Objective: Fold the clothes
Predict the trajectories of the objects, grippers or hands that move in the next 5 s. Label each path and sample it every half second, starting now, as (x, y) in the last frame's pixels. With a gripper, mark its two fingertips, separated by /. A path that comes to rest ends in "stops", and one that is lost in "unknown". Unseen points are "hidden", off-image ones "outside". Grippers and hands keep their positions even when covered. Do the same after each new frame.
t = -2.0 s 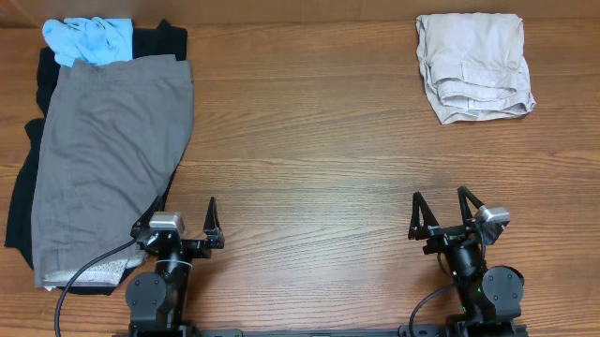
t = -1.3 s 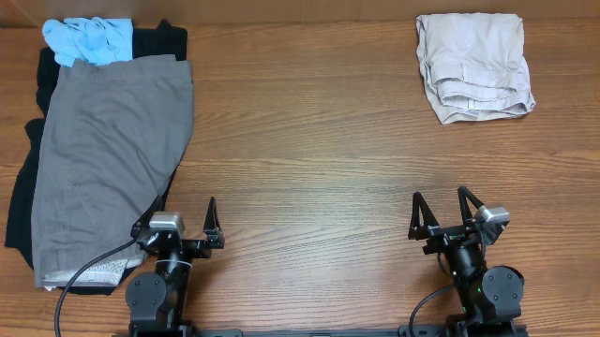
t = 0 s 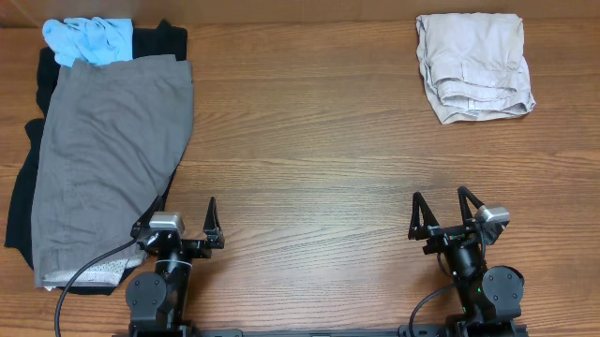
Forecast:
robot's left gripper: (163, 197)/(213, 198) (163, 197)/(213, 198) (163, 197)/(213, 198) (163, 197)/(213, 198) (179, 194)/(227, 203) (171, 191)/(223, 202) (182, 158)/(231, 168) (179, 160)/(217, 152) (42, 193)/(74, 157) (30, 193)/(70, 167) (58, 189)/(65, 185)
robot's right gripper: (416, 194)/(459, 189) (416, 194)/(459, 189) (416, 194)/(459, 189) (418, 192)/(462, 186) (407, 199)/(449, 189) (408, 186)/(450, 173) (395, 148)/(438, 148) (377, 140)/(415, 143) (372, 144)/(409, 148) stops

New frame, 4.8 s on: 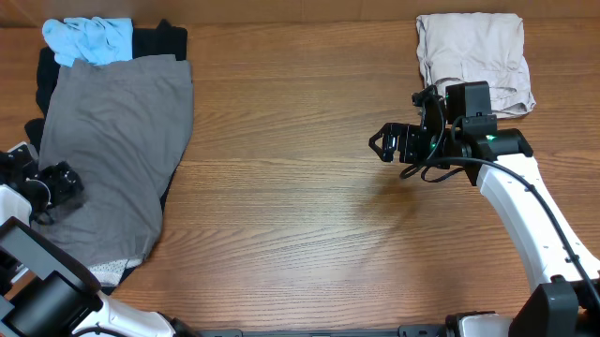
grey shorts: (109, 165) (109, 163) (112, 155) (179, 145) (262, 145) stops
robot's left gripper: (47, 198)/(79, 178) (64, 186)/(64, 186) (125, 96)/(125, 96) (312, 103)/(312, 103) (378, 150)/(408, 174) (285, 79)/(330, 97) (184, 109)/(234, 105) (173, 121)/(219, 111) (174, 124)/(220, 115) (174, 125)/(220, 115) (174, 131)/(220, 123)
robot's right gripper: (371, 143)/(407, 148) (371, 143)/(407, 147) (373, 129)/(409, 137) (470, 70)/(511, 92) (502, 70)/(543, 95) (496, 73)/(539, 98) (372, 94)/(415, 104) (315, 124)/(355, 126) (328, 136)/(344, 136) (359, 170)/(359, 170) (359, 185)/(359, 185)

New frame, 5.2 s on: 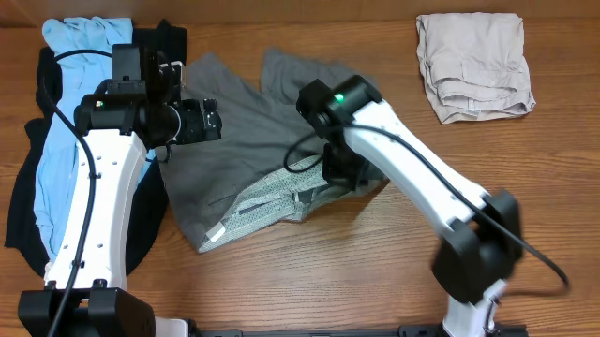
grey shorts: (264, 148) (278, 163) (288, 175) (288, 175) (288, 175) (288, 175) (288, 173) (291, 166) (294, 158) (296, 153) (295, 153)
robot's left gripper: (174, 132)/(220, 123) (176, 143)/(222, 135) (182, 141)/(227, 135) (211, 132)/(254, 136) (231, 148)/(270, 153) (232, 148)/(270, 152) (232, 147)/(270, 151) (232, 146)/(270, 151) (232, 145)/(271, 150) (222, 145)/(267, 149) (213, 195)/(263, 195)
robot's right gripper: (361, 185)/(361, 185) (389, 258)/(389, 258) (363, 210)/(401, 221) (365, 159)/(406, 168) (373, 116)/(410, 120) (375, 109)/(402, 110) (386, 99)/(386, 100) (402, 56)/(402, 56) (396, 95)/(433, 106) (425, 85)/(472, 105) (414, 139)/(461, 157)

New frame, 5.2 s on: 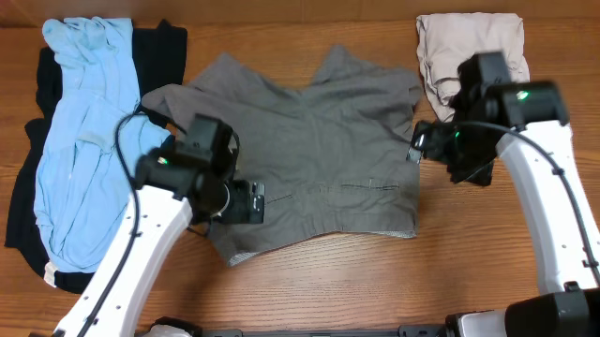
grey shorts: (294, 153) (294, 153) (294, 153) (294, 153) (294, 153) (294, 153) (294, 153) (296, 161) (304, 176) (310, 188) (312, 193)
robot's left gripper: (216, 216)/(262, 213) (226, 254)/(249, 247) (240, 272)/(240, 272) (231, 269)/(246, 264) (213, 257)/(241, 248) (206, 251)/(234, 243) (216, 256)/(242, 248) (236, 269)/(236, 269) (243, 295)/(244, 295) (244, 294)/(250, 293) (237, 256)/(272, 252)
robot's right gripper: (408, 162)/(452, 178) (395, 205)/(433, 220) (393, 205)/(428, 220) (391, 208)/(423, 221) (395, 215)/(415, 223) (395, 218)/(411, 226) (395, 218)/(411, 226) (404, 233)/(405, 234) (422, 247)/(422, 247) (424, 243)/(437, 250) (407, 186)/(442, 204)

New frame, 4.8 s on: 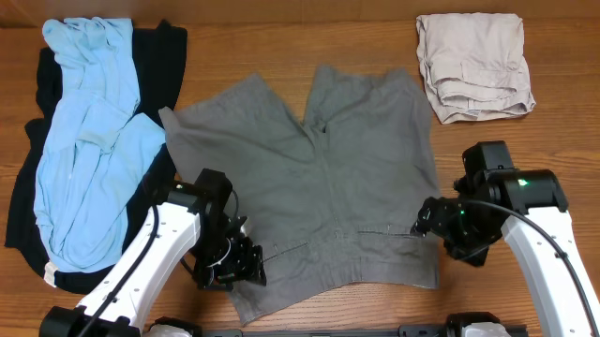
grey shorts: (312, 193) (312, 193) (312, 193) (325, 194) (351, 198) (357, 199) (357, 199) (357, 199) (350, 199) (333, 197) (333, 198)
robot's left gripper: (234, 289)/(266, 283) (234, 173)/(278, 178) (234, 144)/(276, 153) (229, 135)/(272, 147) (229, 125)/(273, 137) (193, 112)/(240, 118) (191, 111)/(232, 118) (210, 112)/(240, 119) (206, 135)/(206, 135) (159, 143)/(166, 141) (127, 148)/(177, 133)
robot's right gripper: (412, 230)/(447, 250) (400, 151)/(435, 165) (387, 150)/(420, 163) (386, 181)/(422, 198) (432, 183)/(464, 211) (383, 166)/(423, 177) (376, 170)/(417, 182) (377, 169)/(418, 181) (377, 169)/(418, 181) (378, 176)/(419, 188) (366, 204)/(409, 216)

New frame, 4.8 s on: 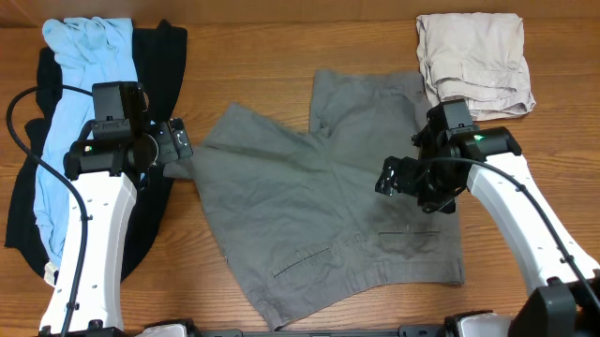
grey shorts: (333, 198) (333, 198) (333, 198) (330, 184) (346, 173) (368, 179) (374, 182) (374, 182) (342, 179) (299, 176) (296, 176)
robot's left gripper: (131, 153)/(180, 138) (122, 126)/(174, 111) (137, 130)/(186, 116) (146, 135)/(192, 121) (171, 130)/(216, 121) (199, 116)/(241, 122) (228, 156)/(261, 169) (241, 164)/(241, 164) (228, 160)/(228, 160) (157, 168)/(169, 163) (156, 127)/(187, 120)
robot's right gripper: (377, 189)/(418, 202) (347, 237)/(392, 247) (348, 240)/(391, 253) (364, 209)/(399, 234) (416, 158)/(442, 189) (468, 157)/(499, 190) (440, 127)/(476, 153) (435, 127)/(471, 152) (420, 127)/(457, 148) (400, 125)/(439, 144) (413, 126)/(455, 149)

